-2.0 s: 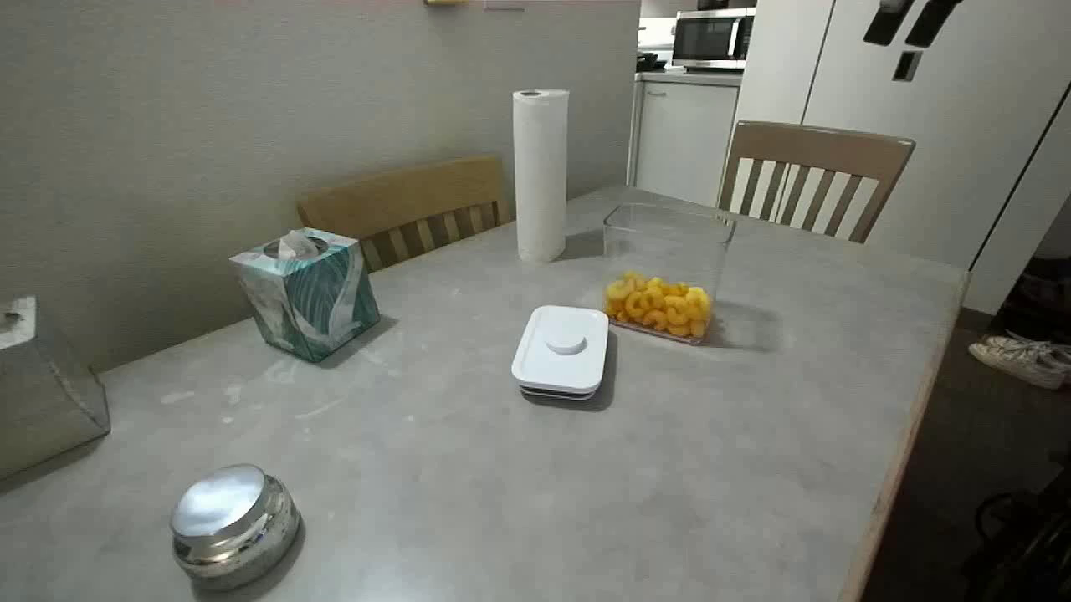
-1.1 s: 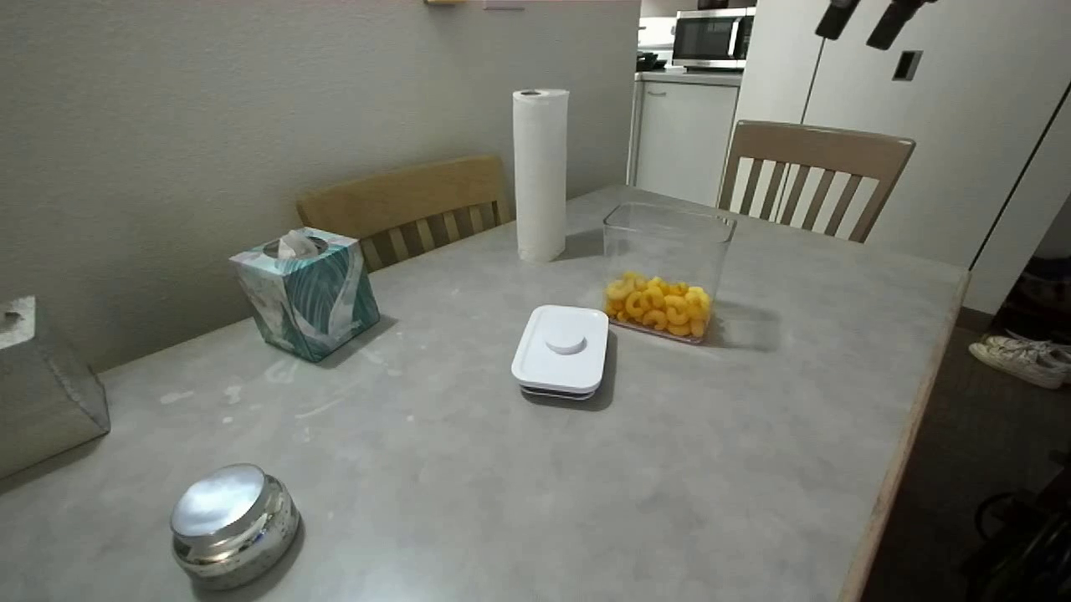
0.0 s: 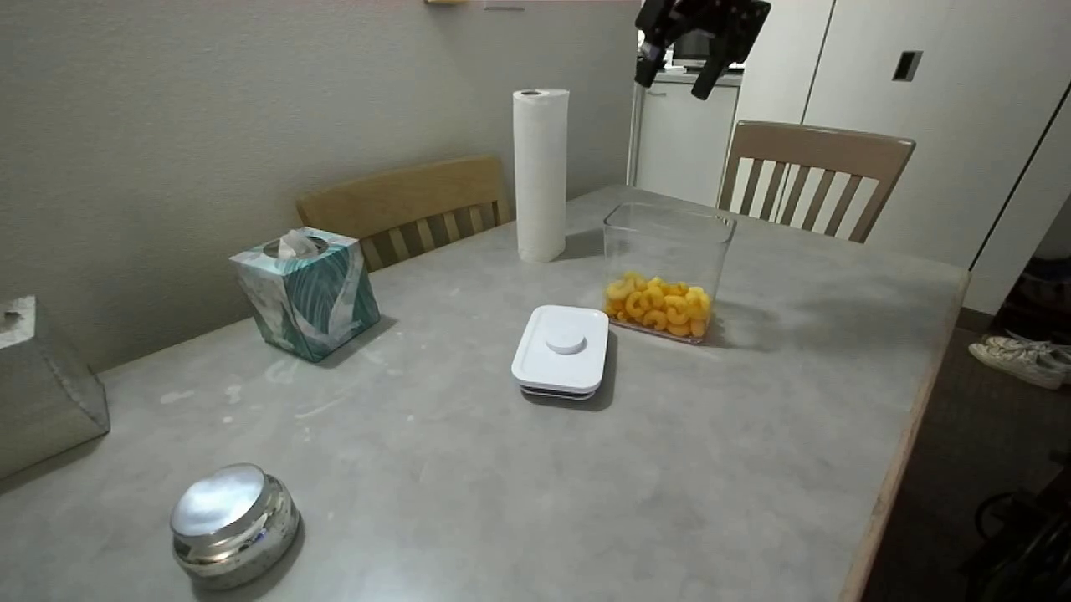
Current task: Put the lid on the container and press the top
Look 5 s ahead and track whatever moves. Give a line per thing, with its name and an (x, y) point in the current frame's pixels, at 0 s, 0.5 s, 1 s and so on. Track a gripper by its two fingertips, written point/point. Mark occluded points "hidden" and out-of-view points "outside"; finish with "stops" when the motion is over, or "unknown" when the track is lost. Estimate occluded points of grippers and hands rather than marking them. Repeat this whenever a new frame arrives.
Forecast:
gripper: (696, 97)/(646, 87) (663, 125)/(599, 111) (641, 131)/(574, 116) (617, 159)/(544, 144) (588, 215)/(514, 207) (574, 247)/(504, 239) (575, 283)/(506, 277) (572, 314)/(504, 311) (581, 326)/(511, 324) (605, 345)/(536, 345) (595, 344)/(551, 344)

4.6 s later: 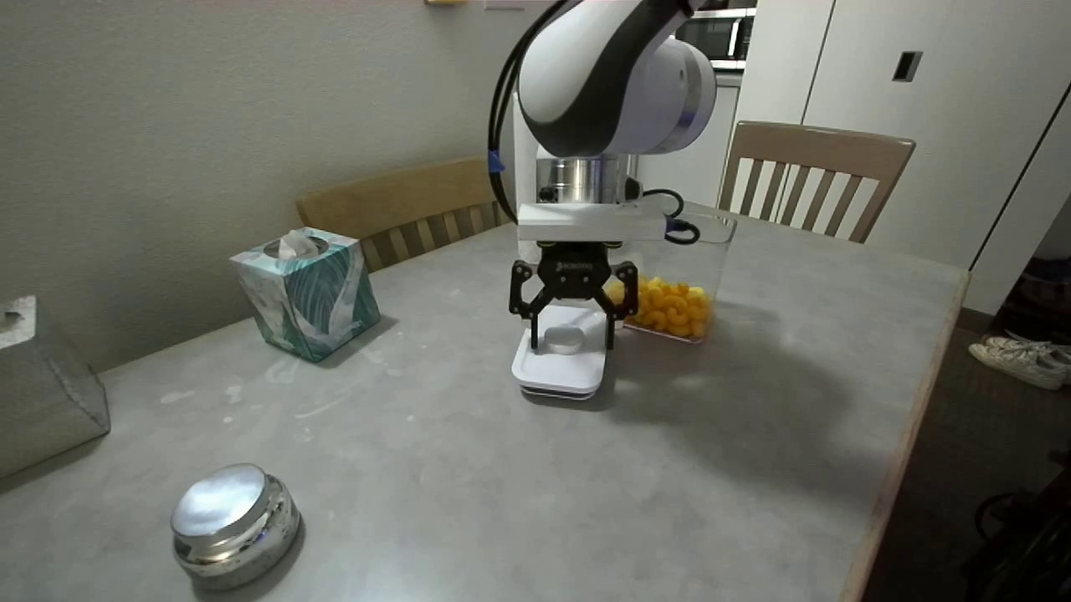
white lid with push button: (561, 351) (563, 350) (569, 348) (596, 337) (622, 326) (630, 309) (631, 290) (623, 258) (618, 219) (639, 194) (675, 188)
gripper: (606, 346)/(538, 345) (592, 344)/(553, 344) (587, 340)/(549, 343) (614, 331)/(582, 343) (642, 301)/(623, 318) (642, 301)/(624, 318) (649, 285)/(634, 304) (632, 235)/(620, 256) (625, 200)/(613, 220) (648, 173)/(635, 192) (691, 167)/(681, 187)

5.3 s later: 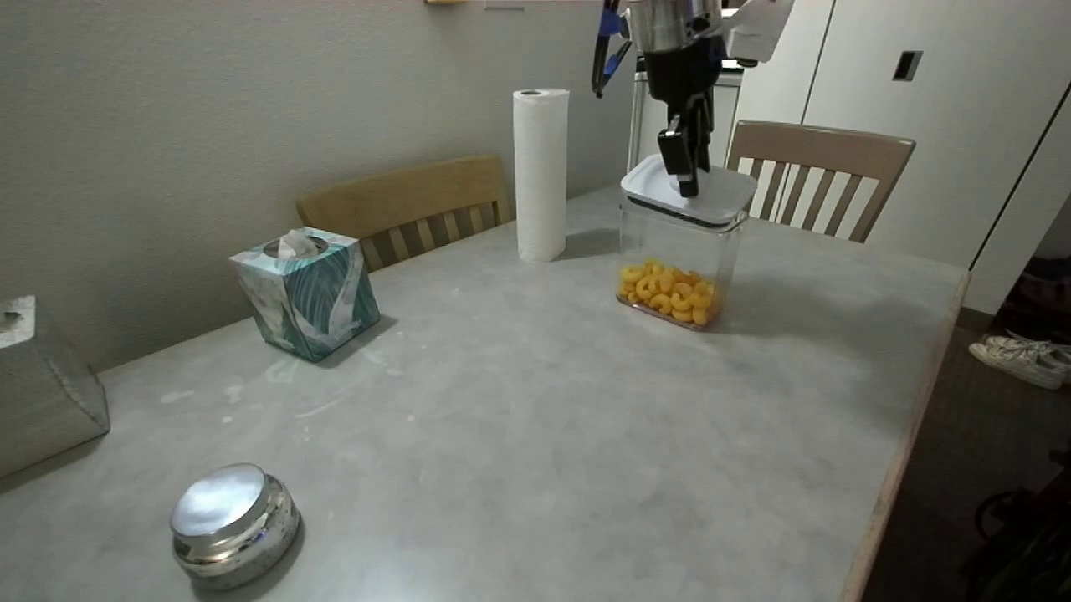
white lid with push button: (688, 192) (680, 195) (673, 197) (693, 216) stops
gripper: (699, 173)/(689, 193) (687, 179)/(678, 199) (683, 182)/(675, 200) (704, 199)/(697, 214) (711, 196)/(702, 217) (723, 169)/(713, 193) (725, 169)/(720, 180) (722, 190)/(722, 191) (712, 186)/(711, 186) (698, 181)/(698, 181) (679, 209)/(678, 209)

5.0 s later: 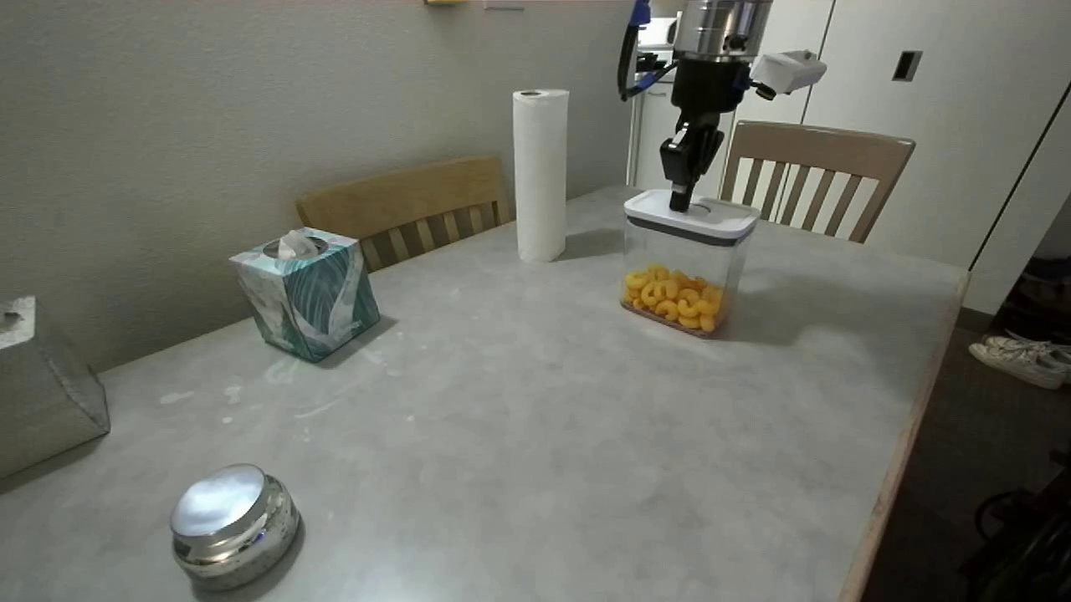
gripper: (679, 209)/(678, 209) (686, 191)/(685, 192) (705, 164)/(704, 164) (702, 209)/(702, 209) (694, 215)/(694, 215) (716, 172)/(716, 172) (708, 174)/(708, 175) (687, 207)/(686, 207) (671, 210)/(671, 210) (692, 205)/(691, 205) (701, 186)/(701, 187)

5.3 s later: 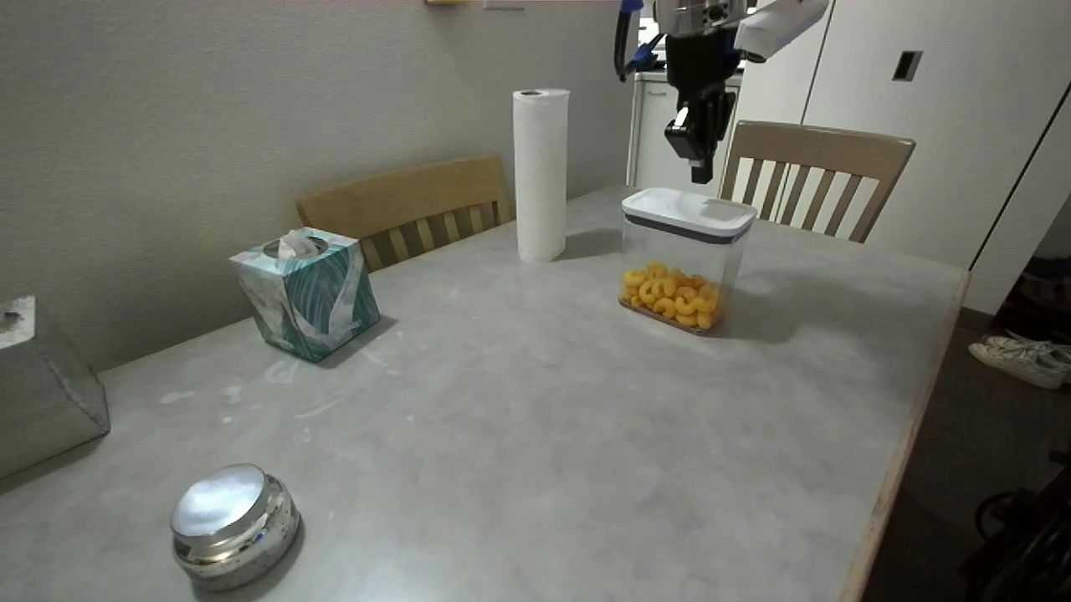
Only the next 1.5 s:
gripper: (702, 179)/(700, 182) (715, 164)/(698, 182) (725, 128)/(696, 157) (728, 121)/(700, 149)

